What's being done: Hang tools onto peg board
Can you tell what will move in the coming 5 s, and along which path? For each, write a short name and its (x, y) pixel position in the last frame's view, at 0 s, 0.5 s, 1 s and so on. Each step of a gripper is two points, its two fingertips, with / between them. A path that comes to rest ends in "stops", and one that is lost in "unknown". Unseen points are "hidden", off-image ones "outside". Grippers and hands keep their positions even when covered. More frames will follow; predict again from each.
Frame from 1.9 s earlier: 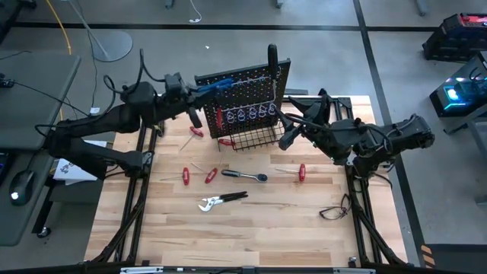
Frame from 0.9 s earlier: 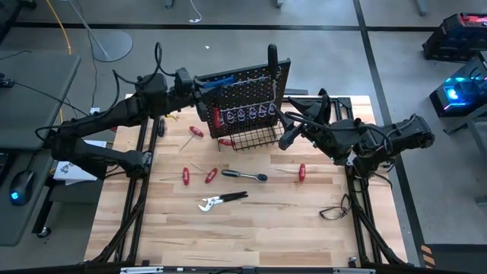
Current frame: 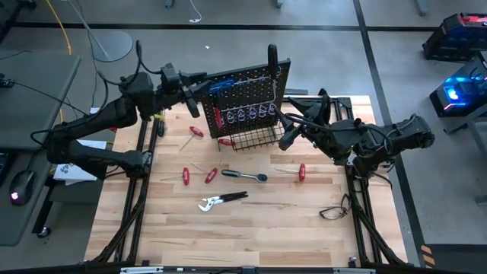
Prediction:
blue T-handle hex key: (218, 88) (218, 88) (218, 88) (218, 88) (218, 88) (218, 88) (228, 87) (239, 86) (224, 88) (215, 90) (215, 90)
black pegboard with wire basket: (245, 104) (245, 104) (245, 104) (245, 104) (245, 104) (245, 104) (252, 102) (260, 100) (249, 103) (242, 104) (241, 104)
red T-handle hex key: (226, 144) (226, 144) (226, 144) (226, 144) (226, 144) (226, 144) (232, 144) (240, 144) stops
black-handled screwdriver: (273, 65) (273, 65) (273, 65) (273, 65) (273, 65) (273, 65) (281, 62) (290, 59) (277, 63) (270, 65) (269, 65)
robot's left gripper: (207, 73)/(211, 80) (199, 78)/(203, 86) (218, 130)/(218, 140) (236, 185)/(237, 194) (224, 202)/(227, 208) (214, 186)/(216, 192) (212, 170)/(215, 175) (211, 166)/(214, 171) (212, 161)/(215, 166) stops
robot's right gripper: (276, 108)/(287, 98) (276, 108)/(288, 98) (282, 104)/(293, 94) (281, 141)/(287, 129) (286, 169)/(293, 161) (305, 129)/(315, 128) (313, 116)/(323, 116) (306, 122)/(313, 119) (295, 136)/(301, 132) (302, 153)/(307, 146) (302, 150)/(307, 143)

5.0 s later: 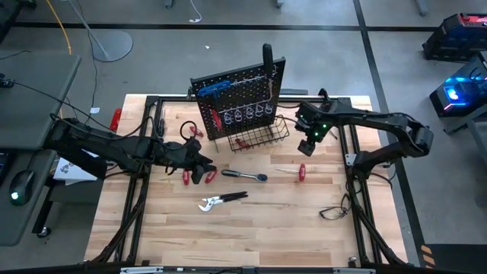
grey-handled screwdriver: (320, 119) (320, 119) (320, 119) (320, 119) (320, 119) (321, 122) (322, 127) (323, 131) (322, 133) (313, 135) (297, 127)
robot's left gripper: (212, 162)/(215, 168) (211, 167)/(213, 173) (210, 168)/(212, 175) (213, 155)/(217, 161) (215, 147)/(219, 151) (218, 153)/(221, 156) (221, 152)/(223, 156) (223, 146)/(225, 150) (223, 144)/(225, 146) (224, 133)/(225, 137) (221, 129)/(222, 137)
robot's right gripper: (302, 150)/(307, 143) (304, 152)/(308, 145) (318, 138)/(328, 133) (317, 114)/(326, 110) (313, 113)/(320, 111) (310, 114)/(316, 113) (314, 106)/(321, 105) (316, 121)/(322, 119) (312, 126)/(318, 124) (304, 125)/(308, 123) (296, 110)/(297, 109)

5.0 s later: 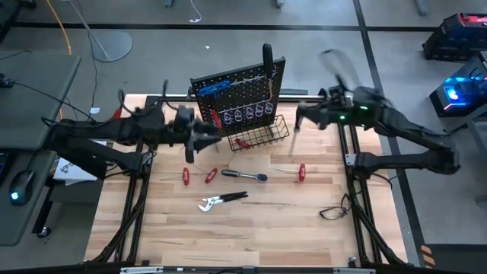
grey-handled screwdriver: (297, 127) (281, 130) (268, 132) (269, 131) (268, 126) (259, 106) (253, 88) (262, 78) (271, 69) (267, 74) (267, 72)
robot's left gripper: (221, 129)/(222, 137) (251, 124)/(252, 136) (269, 129)/(271, 140) (271, 127)/(273, 137) (271, 126)/(272, 129) (250, 96)/(251, 100) (252, 88)/(253, 91) (248, 80)/(250, 83) (246, 76)/(251, 86) (222, 86)/(227, 100) (198, 73)/(204, 85)
robot's right gripper: (296, 110)/(297, 109) (278, 124)/(277, 120) (269, 127)/(267, 121) (269, 129)/(267, 124) (270, 128)/(267, 117) (272, 108)/(274, 95) (244, 90)/(253, 78) (243, 75)/(250, 69) (257, 66)/(261, 62) (262, 75)/(266, 71) (263, 68)/(267, 64)

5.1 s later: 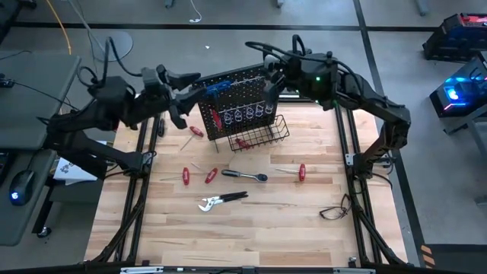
black-handled screwdriver: (269, 65) (269, 65) (270, 65) (273, 63) (275, 63) (279, 62) stops
robot's left gripper: (201, 74)/(207, 87) (205, 75)/(210, 87) (204, 74)/(210, 86) (204, 74)/(210, 86) (204, 73)/(210, 85) (202, 75)/(208, 87) (201, 77)/(207, 90) (200, 87)/(205, 100) (216, 157)/(217, 169) (232, 181)/(232, 192) (239, 168)/(239, 180)
robot's right gripper: (263, 68)/(268, 64) (260, 66)/(264, 61) (262, 64)/(266, 60) (261, 62)/(265, 58) (257, 65)/(262, 60) (261, 65)/(273, 54) (264, 59)/(277, 49) (269, 54)/(282, 42) (285, 55)/(297, 40) (290, 77)/(299, 62) (294, 133)/(300, 117)

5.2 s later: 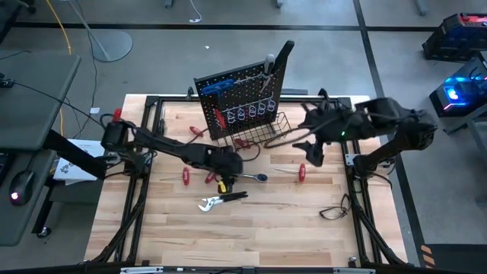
ratchet wrench: (243, 175) (239, 176) (235, 177) (232, 178) (232, 181) (232, 183) (231, 183) (236, 178) stops
robot's left gripper: (236, 168)/(236, 179) (230, 172)/(230, 178) (232, 173)/(232, 177) (233, 170)/(233, 170) (230, 175)/(229, 180) (227, 178)/(225, 187) (221, 182)/(220, 185) (232, 175)/(232, 179) (244, 162)/(244, 162) (231, 171)/(230, 177) (222, 175)/(221, 183)
robot's right gripper: (293, 145)/(298, 128) (297, 155)/(306, 141) (294, 164)/(304, 152) (290, 162)/(298, 149) (289, 162)/(296, 147) (290, 161)/(297, 147) (289, 161)/(297, 148) (294, 154)/(302, 140) (295, 149)/(303, 136) stops

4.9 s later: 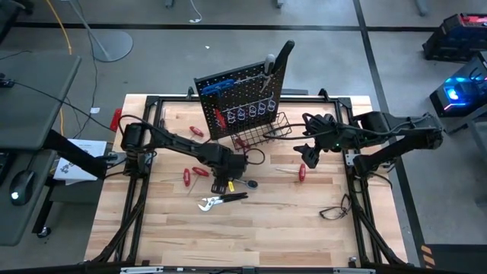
ratchet wrench: (235, 180) (236, 178) (241, 177) (248, 176) (253, 173) (255, 167) (259, 153) (262, 141) (260, 139) (258, 137) (257, 135)
robot's left gripper: (224, 173)/(223, 183) (222, 179)/(221, 182) (232, 176)/(232, 180) (238, 175)/(238, 179) (247, 169)/(247, 173) (248, 169)/(248, 173) (242, 165)/(243, 175) (225, 166)/(230, 178) (220, 164)/(227, 174) (220, 164)/(227, 174) (215, 160)/(222, 171)
robot's right gripper: (294, 148)/(302, 135) (295, 148)/(303, 135) (294, 150)/(301, 136) (275, 175)/(277, 160) (261, 184)/(260, 169) (259, 174)/(259, 170) (263, 169)/(263, 168) (267, 138)/(267, 137) (265, 130)/(265, 129) (265, 133)/(263, 124) (270, 142)/(270, 131)

